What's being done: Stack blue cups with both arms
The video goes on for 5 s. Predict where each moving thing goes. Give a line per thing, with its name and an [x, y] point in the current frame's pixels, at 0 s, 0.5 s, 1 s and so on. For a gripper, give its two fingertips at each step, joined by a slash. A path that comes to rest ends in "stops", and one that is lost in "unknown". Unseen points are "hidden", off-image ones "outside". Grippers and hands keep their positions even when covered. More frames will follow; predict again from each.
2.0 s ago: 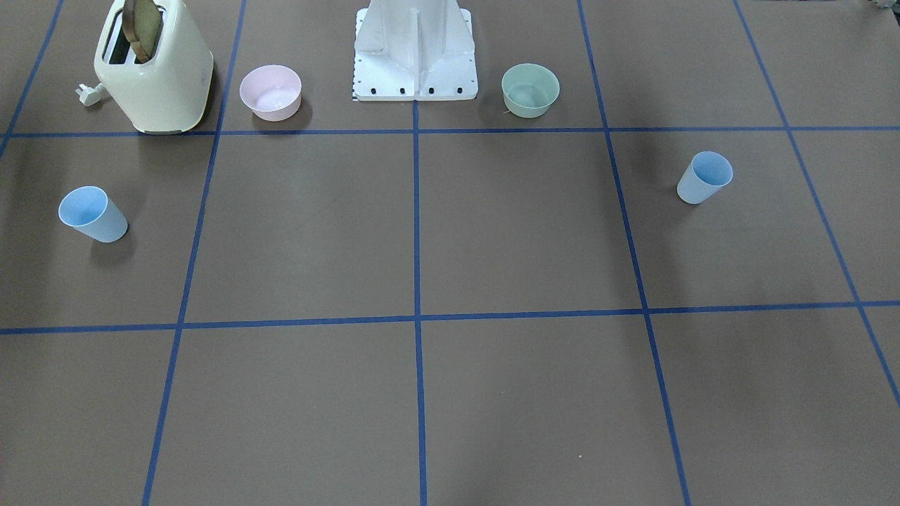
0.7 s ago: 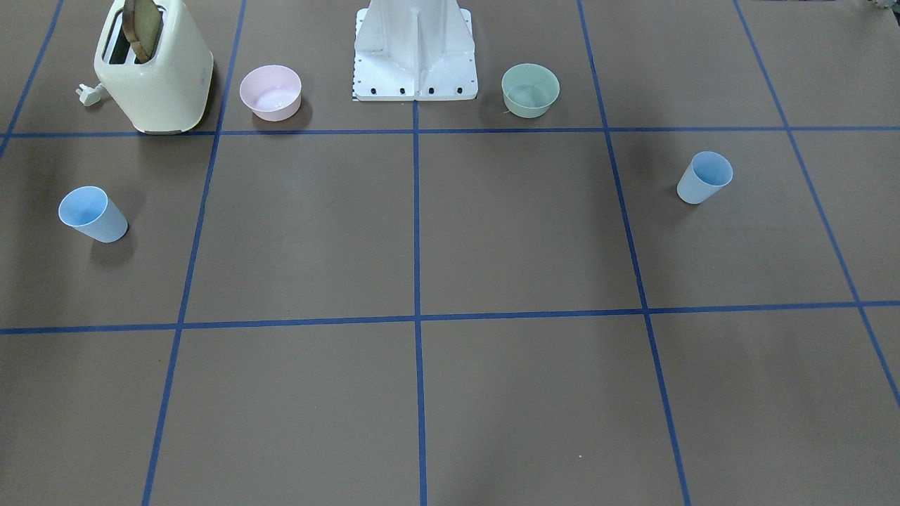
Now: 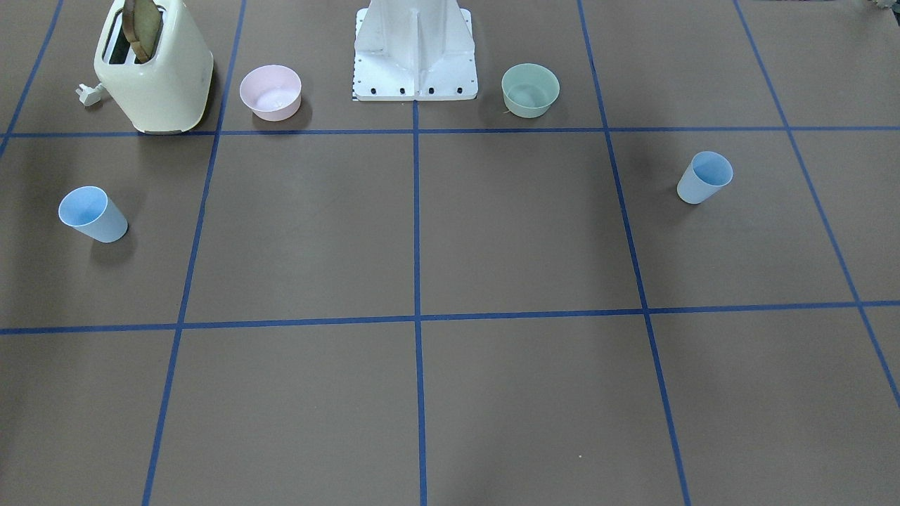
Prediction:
light blue cup: [705, 177] [705, 177] [705, 177] [702, 178] [695, 180] [688, 183] [667, 195] [603, 220] [502, 219] [410, 218] [410, 217]
robot's left gripper: outside outside/[853, 181] [820, 190]/[774, 178] [770, 184]/[726, 172] [741, 182]/[723, 177] [728, 175]/[728, 174] [686, 205]/[685, 205] [546, 235]/[545, 235] [450, 220]/[449, 220] [433, 216]/[432, 216] [433, 215]/[432, 215]

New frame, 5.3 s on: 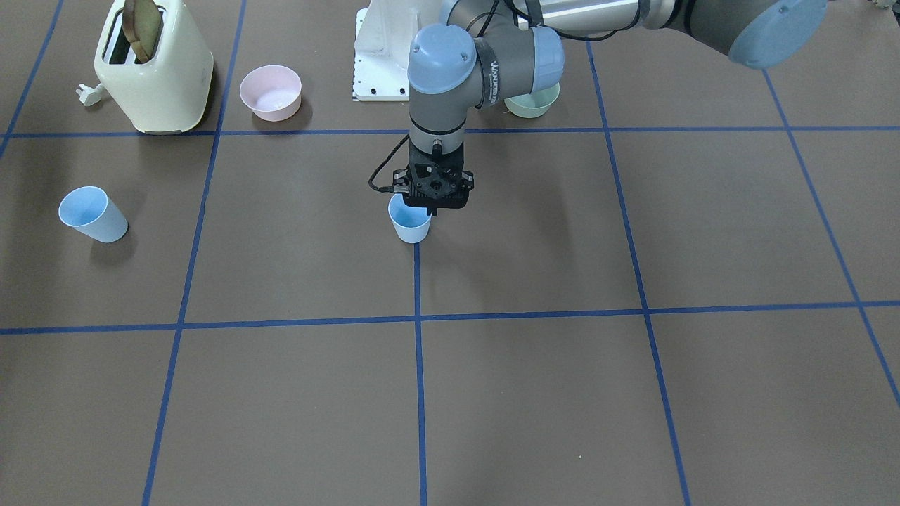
light blue cup: [93, 214] [93, 214] [93, 214] [93, 214] [93, 214] [93, 214] [93, 214] [93, 214] [95, 214] [122, 213] [190, 209]
robot's left gripper: [433, 215]/[431, 215] [451, 208]/[415, 205] [557, 204]/[499, 197] [785, 232]/[718, 219] outside outside outside outside outside outside outside
robot's right gripper: outside outside outside outside outside [43, 210]/outside [77, 208]/[18, 224] [82, 211]/[34, 225] [70, 217]/[67, 218] [78, 218]/[76, 218] [98, 237]/[96, 238]

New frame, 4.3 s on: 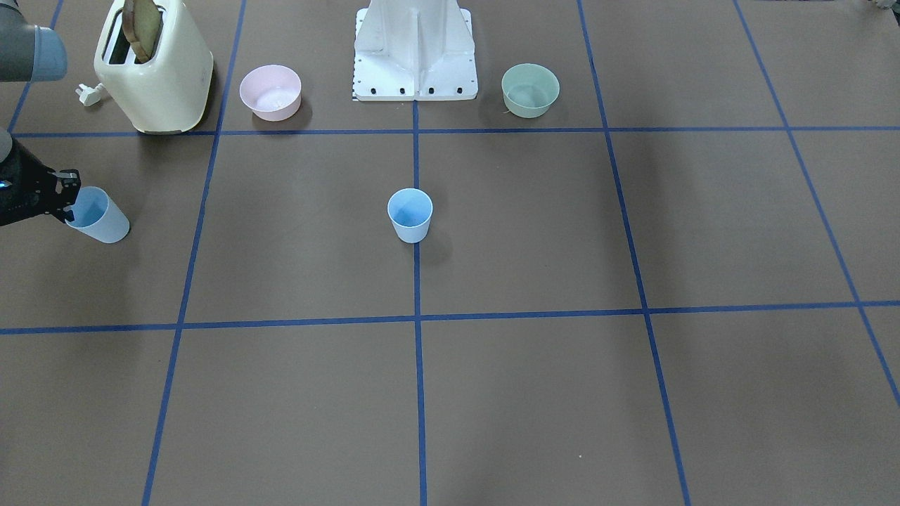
light blue cup: [97, 214] [165, 211] [233, 207] [296, 204] [346, 198] [396, 193] [414, 193] [412, 198] [411, 202] stops
robot's right gripper: [73, 217]/[71, 217] [87, 230]/[85, 230] [140, 237]/[137, 238] [302, 199]/[300, 200] [390, 181]/[388, 181] [395, 187]/[394, 187] [390, 189]/[389, 189] [390, 193]/[383, 192] [407, 199]/[356, 199] [331, 241]/[266, 245] [123, 291]/[44, 309]

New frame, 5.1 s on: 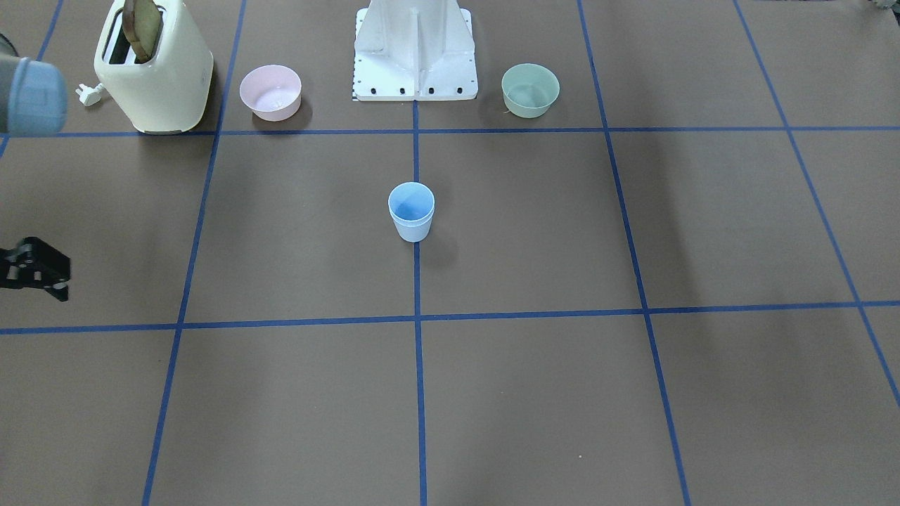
robot's right gripper: [67, 294]/outside outside outside outside stops

